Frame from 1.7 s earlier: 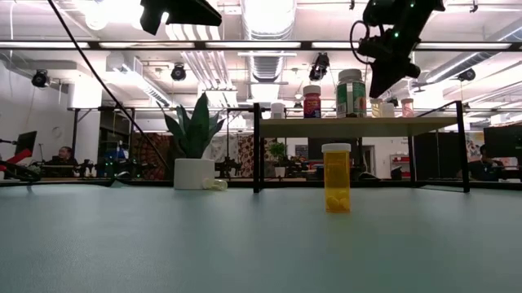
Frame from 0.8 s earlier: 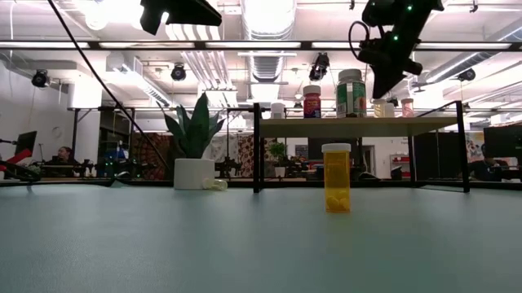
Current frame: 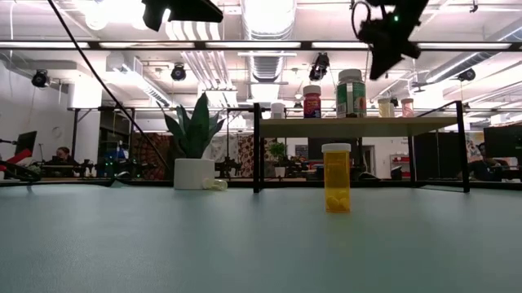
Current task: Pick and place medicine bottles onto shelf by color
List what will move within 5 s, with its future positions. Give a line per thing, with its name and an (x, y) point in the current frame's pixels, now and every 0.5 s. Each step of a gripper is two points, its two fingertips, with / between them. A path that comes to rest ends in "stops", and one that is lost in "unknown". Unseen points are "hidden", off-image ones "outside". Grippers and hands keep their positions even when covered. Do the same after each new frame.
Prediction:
orange pill bottle with white cap: (337, 178) (337, 178) (337, 178) (337, 178) (337, 178) (337, 178) (337, 178) (339, 180) (341, 183) (346, 189) (351, 193)
robot's right gripper: (371, 78)/(373, 78) (344, 65)/(345, 66) (346, 69)/(347, 70) (354, 36)/(355, 38) (370, 46)/(368, 48) (344, 91)/(343, 93) (327, 106)/(323, 112) (352, 121)/(340, 133) (332, 151)/(322, 158) (331, 144)/(327, 147) (344, 48)/(342, 51)

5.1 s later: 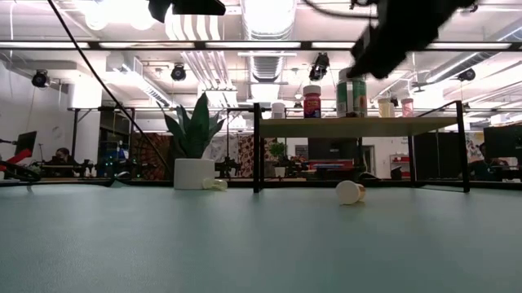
orange pill bottle with white cap: (351, 193) (351, 193) (354, 192) (358, 192) (360, 191) (359, 187) (353, 165) (334, 37) (334, 7) (335, 2) (335, 3)
robot's left gripper: (223, 10)/(224, 12) (223, 10)/(224, 12) (223, 10)/(224, 12) (223, 10)/(224, 12) (230, 14)/(230, 14) (255, 36)/(256, 36) (261, 20)/(262, 18) (260, 17)/(265, 11) (284, 5)/outside (312, 17)/(320, 2) (337, 14)/outside
robot's right gripper: (352, 74)/(349, 77) (368, 188)/(345, 176) (354, 196)/(344, 190) (352, 179)/(347, 177) (357, 149)/(356, 149) (357, 205)/(353, 196) (346, 171)/(345, 171) (324, 35)/(322, 39) (324, 2)/(323, 6) outside outside

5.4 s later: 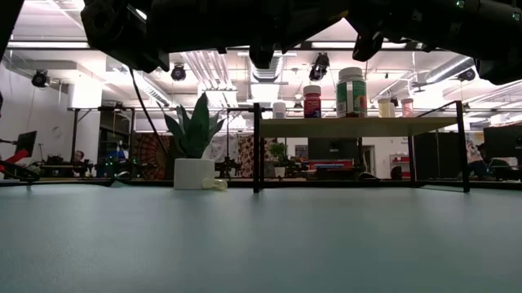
orange pill bottle with white cap: (335, 3) (329, 8) (327, 30) (324, 52) (322, 70) (347, 56) (389, 46) (414, 51) (429, 59) (418, 66) (404, 75)
robot's left gripper: (338, 13)/(343, 5) (337, 27)/(342, 20) (321, 94)/(325, 93) (321, 93)/(325, 92) (321, 94)/(325, 93) (314, 86)/(323, 85) (289, 42)/(293, 35) (285, 50)/(289, 37) stops
robot's right gripper: outside outside/(317, 7) (328, 37)/(321, 54) (324, 52)/(319, 61) (323, 54)/(320, 59) (337, 45)/(335, 52) (386, 16)/(386, 22) (418, 49)/(420, 53) (420, 55)/(424, 59) (412, 65)/(418, 68) (397, 67)/(403, 69)

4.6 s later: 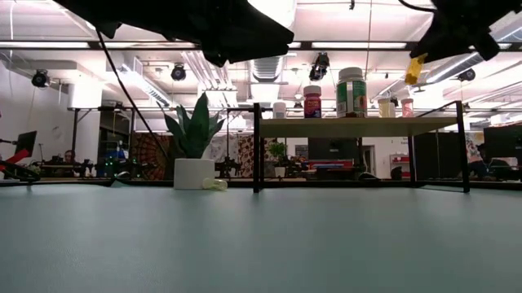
orange pill bottle with white cap: (416, 68) (400, 77) (397, 90) (396, 96) (395, 102) stops
robot's left gripper: (286, 49)/(290, 39) (286, 48)/(290, 39) (288, 40)/(292, 29) (288, 40)/(292, 29) (288, 40)/(292, 30) (288, 40)/(292, 30) (286, 37)/(290, 25) (215, 94)/(216, 96) (205, 138)/(201, 145) (221, 163)/(216, 173) (219, 169)/(215, 179)
robot's right gripper: (407, 65)/(413, 68) (396, 68)/(401, 71) (393, 81)/(398, 82) (390, 95)/(395, 95) (387, 98)/(397, 98) (382, 82)/(393, 84) (375, 48)/(383, 56) (388, 22)/(387, 34) (393, 14)/(391, 26) stops

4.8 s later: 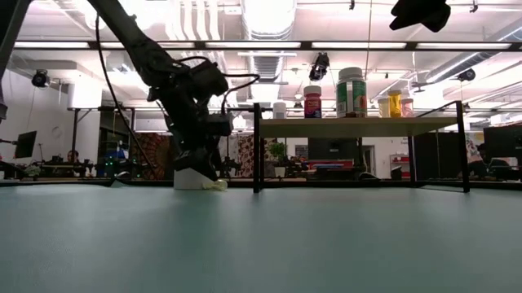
tall pale yellow pill bottle: (214, 185) (215, 185) (216, 185) (217, 183) (218, 174) (230, 96) hidden hidden hidden hidden (321, 7)
robot's left gripper: (219, 170)/(215, 180) (218, 170)/(214, 179) (218, 182)/(215, 192) (219, 186)/(217, 192) (220, 183)/(218, 187) (232, 110)/(232, 111) outside outside outside outside outside
robot's right gripper: (393, 15)/(391, 26) (393, 15)/(391, 26) (393, 15)/(392, 26) (394, 16)/(392, 27) (395, 21)/(393, 31) (377, 44)/(374, 52) outside/(336, 13) outside/(295, 1) outside outside (301, 11)/(297, 19)

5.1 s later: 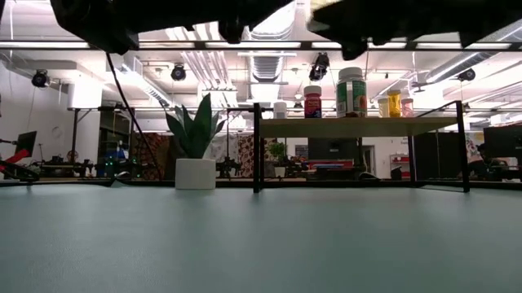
tall pale yellow pill bottle: (321, 7) (356, 19) (354, 37) (334, 48) (328, 42) (327, 42) (323, 33) (315, 26) (313, 20) (313, 8) (312, 5)
robot's left gripper: outside (290, 2)/outside (299, 33)/(301, 1) (320, 62)/(326, 33) (333, 60)/(339, 36) (334, 54)/(337, 45) (325, 49)/(328, 38) (313, 44)/(316, 39) (314, 39)/(317, 36) (314, 29)/(317, 25) (313, 27)/(317, 22)
robot's right gripper: (312, 16)/(307, 24) (364, 34)/(355, 36) (350, 56)/(345, 42) (329, 51)/(324, 36) (325, 44)/(320, 28) (325, 46)/(319, 26) (329, 38)/(323, 15) outside outside outside outside

